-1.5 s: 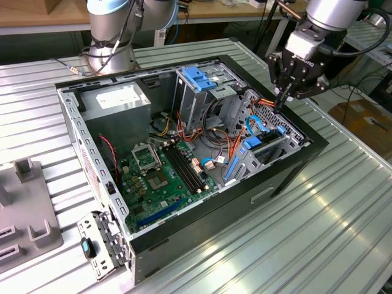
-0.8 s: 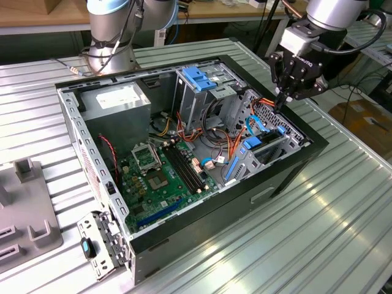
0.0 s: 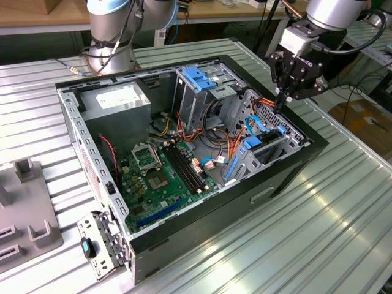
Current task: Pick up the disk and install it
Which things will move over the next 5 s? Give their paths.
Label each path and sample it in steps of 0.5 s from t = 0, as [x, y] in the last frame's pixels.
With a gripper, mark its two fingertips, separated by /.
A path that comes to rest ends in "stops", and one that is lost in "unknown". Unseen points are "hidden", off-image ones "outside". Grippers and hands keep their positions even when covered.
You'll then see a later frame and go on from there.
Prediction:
black SATA power cable connector: [277, 108] [277, 108] [276, 109] [276, 111] [276, 113] [276, 113] [276, 113] [276, 115] [276, 118] [274, 123] [274, 124]
gripper: [281, 103]/[283, 105] [281, 103]/[283, 105] [281, 104]/[283, 106] [280, 106]/[283, 108] [280, 109]/[282, 111] [280, 109]/[282, 111] [280, 109]/[282, 111] [280, 110]/[283, 112] [281, 114]/[283, 116] [279, 118]/[281, 120] [278, 119]/[280, 121]

